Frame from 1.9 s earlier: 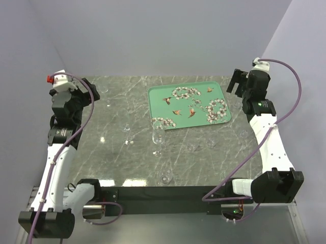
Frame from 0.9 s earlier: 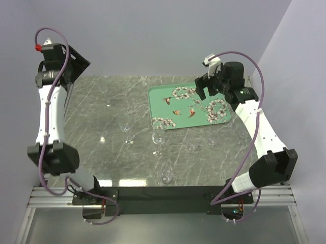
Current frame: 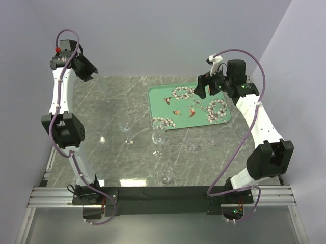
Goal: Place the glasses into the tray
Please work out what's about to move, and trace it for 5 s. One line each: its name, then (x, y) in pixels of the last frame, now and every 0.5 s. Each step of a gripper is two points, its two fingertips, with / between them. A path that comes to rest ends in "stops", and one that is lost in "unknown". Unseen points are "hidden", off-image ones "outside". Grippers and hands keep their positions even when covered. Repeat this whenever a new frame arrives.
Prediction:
clear champagne flute: (104, 89) (105, 89) (110, 88) (117, 86) (125, 83) (138, 80) (148, 80) (153, 85) (154, 88) stops
robot's left gripper: (93, 78)/(97, 72) (96, 76)/(97, 75) (100, 75)/(101, 75) (106, 75)/(106, 74) (115, 72)/(115, 71) (128, 68)/(128, 68) (139, 68)/(139, 68) (146, 74)/(146, 73) (147, 76)/(148, 76) (148, 78)/(148, 78) (148, 77)/(151, 77)
robot's right gripper: (194, 91)/(207, 83) (198, 89)/(211, 82) (200, 88)/(213, 82) (201, 87)/(214, 82) (201, 87)/(214, 82) (201, 87)/(213, 82) (201, 88)/(214, 83) stops

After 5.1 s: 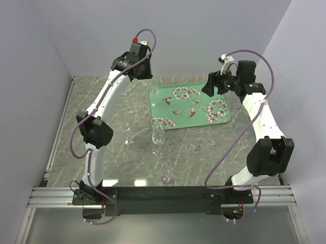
clear wine glass: (158, 137) (158, 137) (158, 137) (158, 137) (158, 137) (158, 137) (158, 137) (158, 137) (158, 126) (165, 103) (171, 86)
robot's left gripper: (148, 77)/(151, 77) (147, 77)/(155, 76) (146, 75)/(158, 74) (144, 70)/(159, 68) (123, 70)/(142, 68) (101, 90)/(121, 87) (94, 95)/(114, 91) stops
robot's right gripper: (202, 90)/(214, 85) (203, 90)/(215, 85) (203, 91)/(214, 86) (200, 95)/(210, 89) (188, 125)/(185, 109) (170, 137)/(163, 120) (160, 140)/(153, 125) (156, 136)/(153, 126) (153, 123)/(151, 113) (161, 93)/(164, 84) (166, 75)/(171, 68)

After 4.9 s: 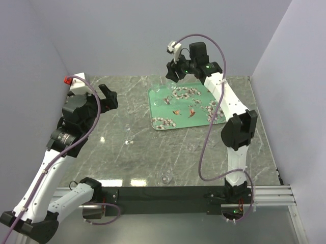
clear stemmed glass: (126, 126) (126, 126) (126, 126) (126, 126) (126, 126) (126, 126) (126, 126) (126, 126) (128, 123) (137, 115) (148, 105)
robot's left gripper: (96, 96)/(115, 92) (97, 96)/(117, 92) (98, 96)/(118, 93) (104, 100)/(123, 97) (112, 108)/(129, 105) (113, 111)/(130, 107) (115, 114)/(131, 111) (118, 115)/(130, 113) (119, 115)/(129, 113) (125, 102)/(136, 100) (139, 93)/(149, 92)
robot's right gripper: (166, 76)/(171, 69) (166, 78)/(171, 71) (166, 78)/(172, 70) (165, 77)/(174, 67) (170, 70)/(181, 59) (175, 70)/(186, 59) (179, 70)/(191, 59) (182, 73)/(193, 62) (184, 72)/(197, 62) (187, 75)/(199, 65) (191, 78)/(204, 68)

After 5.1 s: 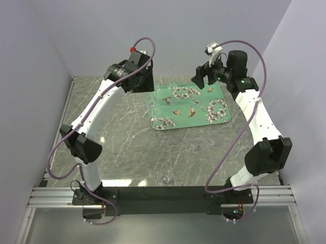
clear stemmed glass: (151, 103) (154, 103) (156, 103) stops
small clear glass: (192, 146) (192, 146) (192, 146) (192, 146) (192, 146) (192, 146) (192, 146) (192, 146) (191, 146) (189, 140) (182, 111)
robot's left gripper: (142, 91)/(152, 90) (147, 90)/(157, 90) (149, 90)/(159, 89) (150, 89)/(162, 88) (150, 88)/(164, 88) (148, 85)/(165, 84) (135, 88)/(154, 87) (120, 104)/(137, 103) (121, 116)/(137, 114) (132, 126)/(146, 124) (136, 132)/(150, 130)
robot's right gripper: (192, 79)/(204, 69) (192, 80)/(205, 70) (193, 80)/(206, 70) (194, 80)/(206, 70) (193, 80)/(206, 70) (192, 87)/(202, 75) (195, 126)/(196, 110) (193, 143)/(192, 130) (190, 140)/(189, 134) (188, 135)/(188, 135) (187, 105)/(187, 105)

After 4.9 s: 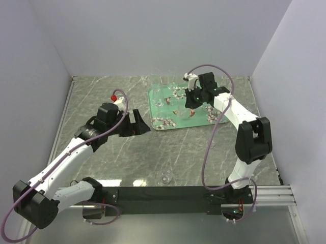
small clear glass: (182, 112) (183, 104) (184, 105) (184, 105) (184, 105) (184, 105) (184, 105) (184, 105) hidden (184, 105) (184, 105)
clear round tumbler: (165, 176) (165, 176) (165, 176) (165, 176) (165, 176) (165, 176) (165, 173) (172, 148) (179, 126) (177, 120) (177, 120)
robot's left gripper: (135, 131)/(150, 129) (135, 140)/(149, 137) (143, 148)/(157, 147) (151, 155)/(163, 157) (155, 163)/(164, 166) (158, 169)/(162, 171) (161, 169)/(161, 169) (169, 142)/(169, 142) (177, 118)/(177, 118) (174, 114)/(174, 114) (173, 115)/(174, 115)
robot's right gripper: (186, 106)/(186, 106) (188, 99)/(188, 99) (186, 101)/(191, 100) (187, 98)/(199, 95) (191, 110)/(201, 105) (194, 108)/(205, 102) (198, 109)/(209, 104) (205, 105)/(216, 101) (207, 107)/(219, 103) stops

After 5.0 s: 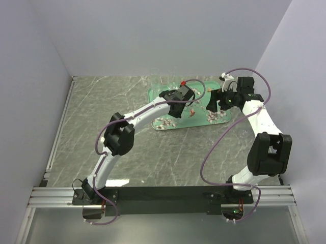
small clear glass: (211, 143) (211, 143) (211, 143) (211, 143) (211, 143) (211, 143) (212, 140) (207, 116) (198, 100) (195, 96) (195, 95)
robot's left gripper: (173, 115)/(174, 116) (173, 115)/(176, 116) (174, 109)/(179, 111) (175, 99)/(186, 103) (154, 109)/(167, 114) (136, 113)/(151, 116) (130, 116)/(145, 117) (128, 119)/(143, 120) (125, 119)/(139, 118) (121, 118)/(136, 116) (121, 118)/(135, 115)
robot's right gripper: (207, 108)/(218, 104) (208, 108)/(219, 104) (207, 113)/(217, 106) (210, 134)/(213, 121) (212, 137)/(214, 125) (213, 138)/(213, 128) (213, 133)/(213, 133) (211, 111)/(211, 111) (202, 94)/(202, 94) (201, 90)/(201, 90) (197, 91)/(203, 91)

